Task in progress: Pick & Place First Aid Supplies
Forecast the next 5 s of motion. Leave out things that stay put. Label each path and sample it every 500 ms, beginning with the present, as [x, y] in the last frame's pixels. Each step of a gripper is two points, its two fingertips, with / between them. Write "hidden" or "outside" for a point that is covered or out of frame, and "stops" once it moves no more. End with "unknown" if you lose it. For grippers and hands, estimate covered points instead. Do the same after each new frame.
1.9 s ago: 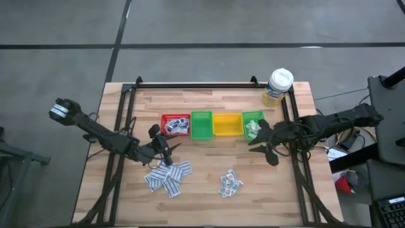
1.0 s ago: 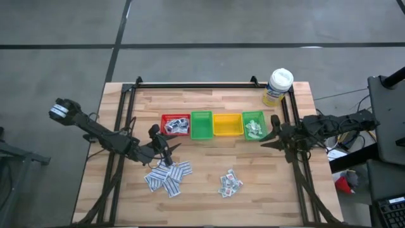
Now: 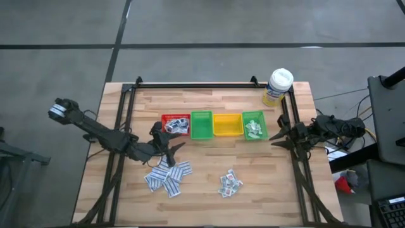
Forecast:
robot's left gripper: [182, 134]/[185, 142] [176, 138]/[179, 146] [174, 155]/[177, 162] [175, 155]/[177, 162] [165, 150]/[169, 157] [161, 151]/[166, 156] [157, 154]/[163, 157] [158, 156]/[164, 160] [158, 158]/[164, 161] [159, 158]/[163, 161] [159, 158]/[160, 158]

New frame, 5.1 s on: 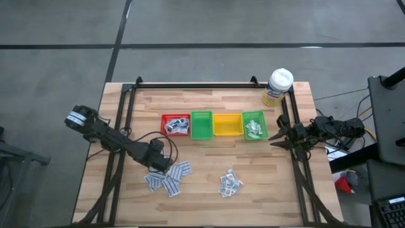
blue-striped white packet: [166, 162] [167, 158] [185, 156] [192, 149] [197, 129] [204, 124] hidden hidden hidden hidden [227, 127]
robot's left gripper: [159, 157]/[160, 157] [162, 153]/[162, 153] [187, 151]/[187, 151] [191, 142]/[191, 142] [196, 122]/[196, 122] [203, 116]/[203, 116] [219, 114]/[219, 114] [224, 111]/[224, 111] [223, 113]/[223, 113] [223, 117]/[223, 117] [223, 117]/[224, 119]

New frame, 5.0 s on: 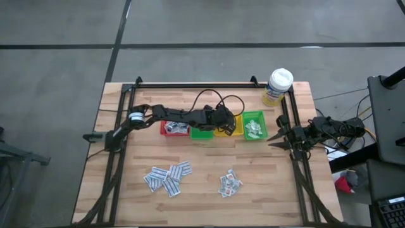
robot's left gripper: [223, 117]/[224, 119] [216, 113]/[220, 118] [195, 131]/[197, 137] [178, 149]/[180, 155] [173, 156]/[174, 162] [176, 161]/[176, 167] [174, 161]/[173, 167] [173, 166]/[173, 166] [172, 165]/[172, 165] [175, 160]/[175, 160] [200, 156]/[200, 156]

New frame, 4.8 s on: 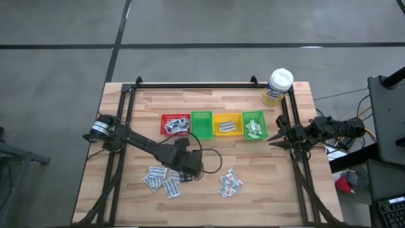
blue-striped white packet: hidden hidden hidden hidden [202, 159] hidden hidden [219, 163] [230, 165] stops
robot's left gripper: [189, 159]/[189, 159] [201, 152]/[201, 152] [203, 156]/[203, 160] [198, 159]/[197, 167] [199, 158]/[197, 165] [197, 158]/[197, 161] [201, 160]/[201, 161] [216, 166]/[216, 166] [226, 168]/[226, 168] stops
robot's right gripper: [268, 144]/[267, 142] [267, 143]/[266, 141] [264, 145]/[263, 143] [264, 145]/[263, 143] [264, 145]/[263, 143] [264, 145]/[263, 143] [264, 146]/[263, 143] [258, 155]/[257, 152] [247, 157]/[245, 155] [239, 168]/[235, 161] [233, 169]/[230, 164]

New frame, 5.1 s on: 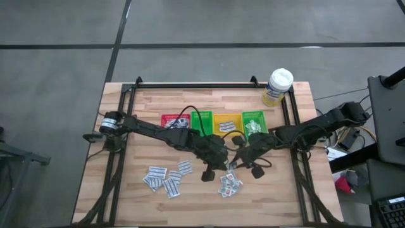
blue-striped white packet: [229, 166] [230, 165] [228, 161] [232, 136] [229, 127] [226, 124] hidden hidden hidden hidden hidden
robot's left gripper: [226, 169]/[226, 169] [226, 169]/[226, 169] [221, 158]/[220, 164] [197, 139]/[198, 146] [192, 147]/[194, 153] [184, 149]/[185, 156] stops
robot's right gripper: [232, 169]/[230, 165] [231, 166]/[231, 166] [231, 162]/[231, 162] [231, 135]/[231, 135] [232, 121]/[232, 121] [226, 121]/[226, 121] [225, 120]/[225, 120] [228, 122]/[228, 122] [228, 123]/[229, 122] [231, 123]/[234, 121] [232, 122]/[233, 120]

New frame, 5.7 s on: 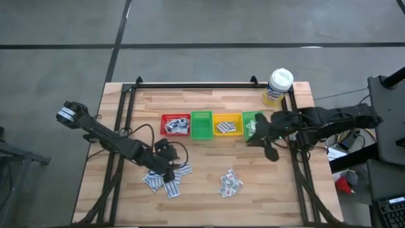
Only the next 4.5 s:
blue-striped white packet: [157, 172] [157, 172] [158, 172] [158, 172] [157, 172] [155, 171] [159, 169] [169, 164] [179, 160] [190, 156]
robot's left gripper: [179, 158]/[181, 165] [169, 162]/[173, 166] [155, 167]/[160, 169] [148, 167]/[153, 169] [146, 169]/[152, 171] [147, 168]/[150, 169] [150, 164]/[150, 164] [153, 163]/[153, 163] [173, 153]/[173, 153] [183, 149]/[183, 149]
robot's right gripper: [247, 145]/[246, 143] [252, 147]/[252, 144] [253, 148]/[252, 145] [253, 148]/[252, 145] [253, 148]/[252, 145] [252, 147]/[251, 145] [252, 148]/[251, 145] [252, 147]/[251, 145] [250, 149]/[249, 146] [231, 153]/[230, 147]

